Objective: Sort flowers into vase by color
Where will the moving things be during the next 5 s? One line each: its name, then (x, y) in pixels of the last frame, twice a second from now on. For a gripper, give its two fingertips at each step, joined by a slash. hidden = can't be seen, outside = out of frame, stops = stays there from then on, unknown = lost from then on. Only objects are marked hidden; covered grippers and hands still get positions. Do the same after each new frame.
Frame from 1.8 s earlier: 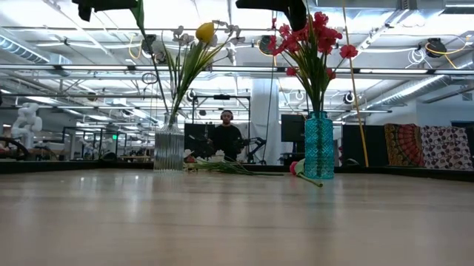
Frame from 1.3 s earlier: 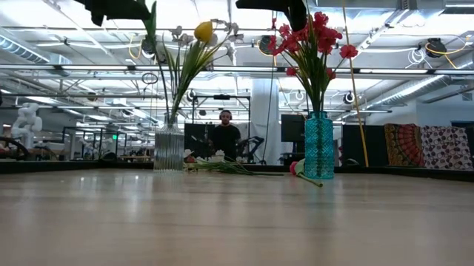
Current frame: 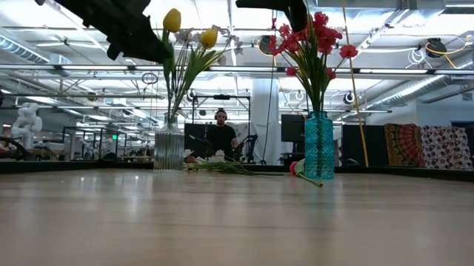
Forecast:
red tulip: (302, 172) (302, 172) (302, 172) (302, 172) (302, 172) (301, 173) (293, 174) (292, 177) (295, 181) (300, 183) (301, 183)
robot's left gripper: (164, 61)/(169, 57) (155, 41)/(159, 32) (133, 43)/(135, 35) (129, 50)/(131, 42) stops
robot's right gripper: outside/(236, 3) (223, 15)/(228, 26) (211, 84)/(217, 90) (274, 134)/(274, 134) (315, 142)/(316, 143) (311, 171)/(322, 172) (327, 192)/(328, 192) (422, 147)/(422, 147) (439, 149)/(443, 152) (291, 146)/(300, 150) (281, 168)/(289, 171)

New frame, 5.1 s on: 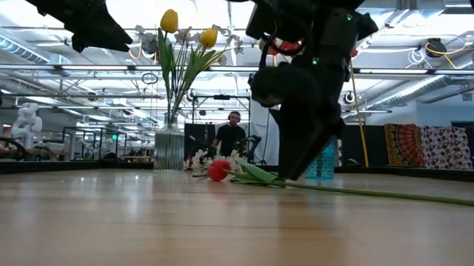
red tulip: (301, 183) (311, 134) (322, 85) (331, 43) (335, 30) (336, 27) (331, 41) (323, 59) (316, 73) (317, 78) (319, 76)
robot's left gripper: (129, 50)/(132, 43) (129, 50)/(132, 43) (129, 50)/(132, 43) (129, 50)/(132, 43) (133, 44)/(136, 36) (137, 49)/(140, 43) (141, 57)/(144, 53) (142, 59)/(145, 54) (144, 58)/(147, 52) (147, 69)/(152, 63) (164, 73)/(168, 68)
robot's right gripper: (283, 176)/(291, 177) (297, 198)/(298, 197) (290, 107)/(290, 107) (312, 42)/(312, 42) (319, 27)/(319, 28) (331, 19)/(331, 19) (329, 26)/(329, 26) (316, 51)/(316, 51) (312, 82)/(312, 83) (316, 75)/(317, 78) (353, 60)/(355, 65)

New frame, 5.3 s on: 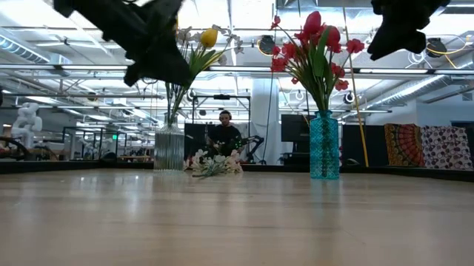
white flower bunch: (217, 165) (217, 165) (224, 166) (233, 167) (216, 169) (183, 171) (172, 172) (173, 170) (174, 168) (176, 165) (179, 103)
robot's left gripper: (188, 82)/(193, 76) (209, 126)/(218, 121) (198, 169)/(208, 167) (195, 178)/(200, 177) (163, 183)/(163, 183) (42, 164)/(42, 164) (61, 162)/(62, 162) (153, 164)/(161, 161) (156, 187)/(163, 187) (164, 178)/(165, 177) (169, 104)/(169, 104)

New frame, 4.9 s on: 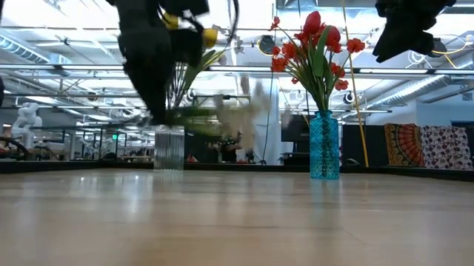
yellow tulip: (167, 72) (167, 72) (167, 72) (167, 72) (167, 73) (166, 73) (165, 74) (164, 75) (161, 76) (156, 75) (155, 77)
white flower bunch: (181, 120) (169, 37) (181, 9) (187, 18) (190, 26) (190, 33) (190, 39) (186, 48) (181, 64) (175, 74) (173, 77)
robot's left gripper: (161, 125)/(161, 125) (176, 42)/(176, 42) (186, 2)/(186, 2) (193, 0)/outside (199, 19)/(199, 19) (202, 27)/(203, 27) (198, 32)/(198, 32) (190, 44)/(190, 44) (184, 63)/(184, 63) (174, 79)/(175, 79) (171, 87)/(171, 87)
robot's right gripper: (374, 57)/(377, 63) (403, 69)/(407, 75) (408, 73)/(413, 78) (403, 76)/(408, 80) (403, 76)/(408, 80) (401, 75)/(406, 79) (401, 75)/(406, 79) (399, 75)/(404, 79) (394, 72)/(399, 77) (389, 70)/(394, 75) (389, 71)/(394, 75)

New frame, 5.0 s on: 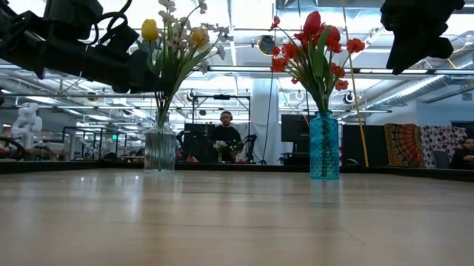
robot's left gripper: (171, 87)/(171, 87) (173, 84)/(174, 84) (175, 75)/(178, 73) (171, 63)/(174, 62) (161, 51)/(162, 50) (142, 63)/(141, 60) (129, 52)/(127, 50) (129, 66)/(129, 66) (111, 61)/(111, 61) stops
robot's right gripper: (389, 71)/(394, 75) (385, 69)/(391, 74) (385, 69)/(391, 74) (385, 69)/(390, 74) (385, 69)/(390, 74) (379, 68)/(385, 73) (381, 69)/(386, 73) (376, 66)/(381, 71) (375, 66)/(381, 71) (378, 76)/(383, 80) (365, 76)/(365, 76)

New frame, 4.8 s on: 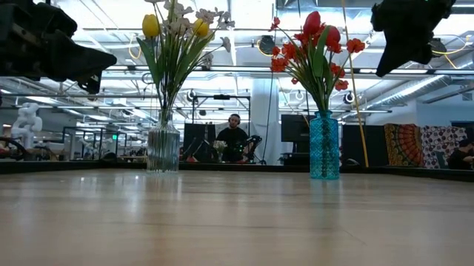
robot's right gripper: (378, 76)/(379, 77) (336, 81)/(336, 82) (334, 98)/(334, 98) (367, 89)/(367, 89) (391, 70)/(391, 70) (398, 56)/(397, 56) (389, 60)/(389, 60) stops

